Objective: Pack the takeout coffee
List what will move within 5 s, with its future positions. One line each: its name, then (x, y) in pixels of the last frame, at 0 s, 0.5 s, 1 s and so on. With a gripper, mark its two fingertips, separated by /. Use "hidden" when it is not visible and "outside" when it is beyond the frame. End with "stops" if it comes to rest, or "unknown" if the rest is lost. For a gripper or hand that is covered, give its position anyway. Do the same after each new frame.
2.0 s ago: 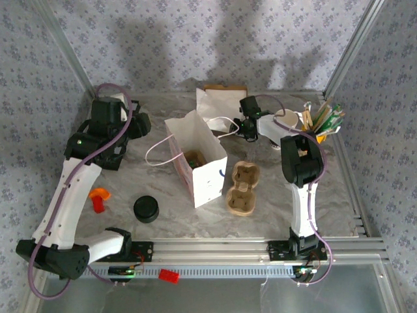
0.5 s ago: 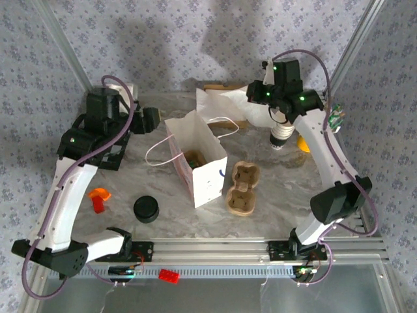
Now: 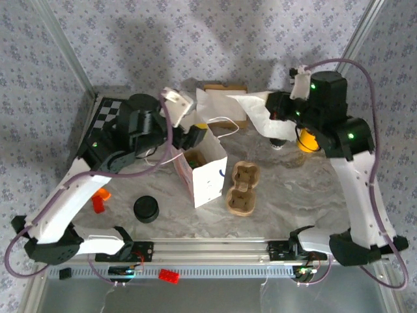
white paper napkin: (267, 115) (274, 128) (275, 129) (265, 113) (254, 101) (240, 102) (233, 104) (231, 113) (225, 112) (218, 108) (213, 106)
robot's left gripper: (182, 107)/(203, 124) (238, 109)/(250, 134) (259, 109)/(264, 122) (258, 106)/(258, 106) (228, 81)/(228, 81) (219, 82)/(219, 82) (214, 87)/(215, 87) (222, 111)/(224, 114) (216, 109)/(220, 113) (192, 112)/(195, 114) (206, 122)/(213, 128)
robot's right gripper: (267, 98)/(268, 98) (272, 114)/(273, 114) (272, 116)/(272, 116) (271, 124)/(279, 122) (274, 134)/(295, 128) (250, 119)/(267, 112) (246, 114)/(247, 114) (238, 108)/(238, 108) (229, 107)/(229, 107) (225, 104)/(226, 104) (219, 104)/(219, 104)

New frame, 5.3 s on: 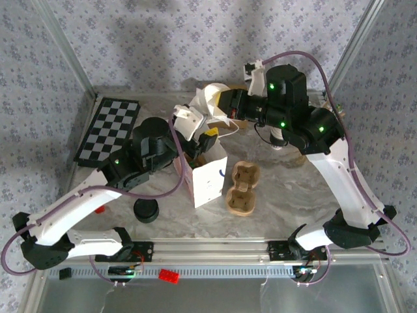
white paper napkin: (210, 105) (208, 102) (208, 103) (201, 106) (184, 112) (191, 113) (197, 113) (199, 123) (198, 134) (198, 142) (198, 143)
robot's left gripper: (199, 115)/(215, 128) (205, 103)/(220, 114) (209, 102)/(215, 106) (204, 108)/(204, 109) (184, 116)/(184, 116) (191, 123)/(191, 123) (198, 115)/(198, 115) (198, 126)/(198, 126) (191, 126)/(202, 125) (184, 118)/(196, 117) (158, 115)/(173, 114)
robot's right gripper: (217, 99)/(217, 99) (213, 97)/(214, 97) (212, 98)/(212, 98) (215, 93)/(222, 95) (239, 100)/(249, 105) (239, 104)/(249, 109) (240, 103)/(249, 109) (240, 104)/(250, 110) (240, 103)/(250, 109) (239, 103)/(249, 110) (239, 112)/(251, 117)

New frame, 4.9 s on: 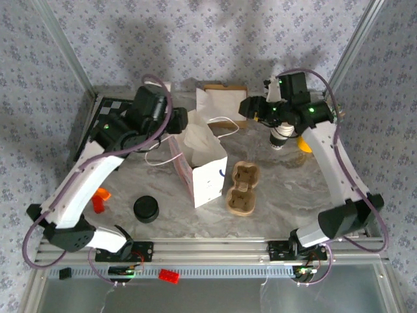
robot's left gripper: (168, 115)/(181, 114) (160, 128)/(178, 125) (155, 128)/(173, 124) (152, 128)/(169, 124) (145, 125)/(162, 121) (144, 124)/(162, 120) (142, 124)/(160, 120) (142, 124)/(160, 119) (141, 121)/(159, 117) stops
robot's right gripper: (240, 111)/(252, 116) (239, 111)/(249, 113) (231, 115)/(241, 114) (224, 124)/(234, 120) (216, 123)/(228, 117) (223, 118)/(232, 115) (224, 118)/(228, 117) (224, 114)/(225, 114) (235, 99)/(235, 99) (228, 119)/(237, 117) (223, 127)/(237, 115)

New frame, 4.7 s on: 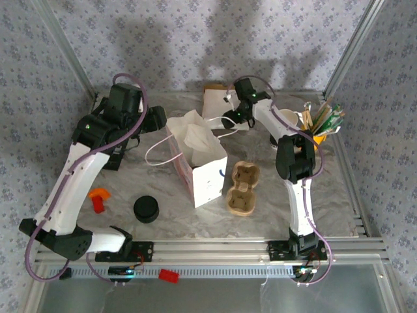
white paper napkin: (225, 110) (225, 110) (225, 109) (225, 109) (225, 108) (225, 107) (227, 107) (233, 109) (239, 111) (236, 111) (228, 109)
robot's left gripper: (141, 119)/(159, 115) (139, 120)/(158, 116) (139, 120)/(158, 116) (139, 120)/(158, 116) (139, 120)/(158, 116) (139, 120)/(158, 116) (138, 113)/(157, 110) (159, 103)/(181, 107) (180, 102)/(199, 121) (210, 112)/(224, 138) (213, 107)/(217, 111)
robot's right gripper: (227, 124)/(240, 117) (222, 127)/(235, 114) (224, 136)/(235, 122) (227, 131)/(235, 120) (229, 125)/(232, 121) (230, 118)/(230, 118) (241, 93)/(241, 93) (257, 69)/(257, 69) (263, 81)/(264, 81) (246, 94)/(246, 94) (245, 97)/(246, 96)

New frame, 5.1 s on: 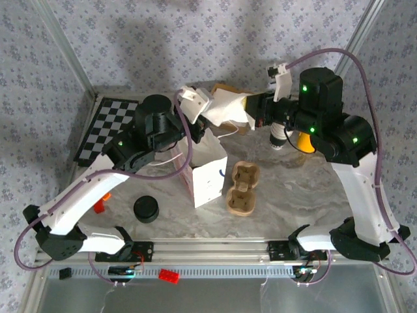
white paper napkin: (227, 108) (209, 110) (205, 115) (205, 116) (203, 122) (205, 125) (204, 118) (199, 118) (197, 128) (197, 138) (197, 147)
robot's left gripper: (213, 107)/(215, 108) (203, 91)/(203, 91) (205, 93)/(205, 93) (210, 95)/(210, 96) (215, 104)/(215, 104) (214, 104)/(214, 105) (175, 97)/(193, 109) (128, 126)/(150, 126) (138, 135)/(158, 131) stops
robot's right gripper: (244, 100)/(244, 100) (231, 122)/(239, 117) (235, 131)/(250, 113) (213, 145)/(227, 110) (208, 128)/(218, 101) (214, 114)/(215, 112) (226, 98)/(226, 98) (207, 107)/(208, 107) (212, 120)/(212, 120) (203, 133)/(203, 133) (203, 145)/(205, 143)

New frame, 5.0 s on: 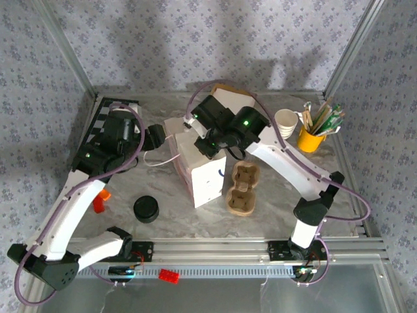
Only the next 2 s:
robot's left gripper: (141, 135)/(159, 131) (140, 135)/(158, 130) (106, 138)/(129, 128) (94, 175)/(117, 164) (110, 157)/(132, 152)
robot's right gripper: (203, 145)/(205, 143) (196, 142)/(202, 135) (211, 130)/(222, 123) (295, 161)/(321, 169) (288, 159)/(310, 164)

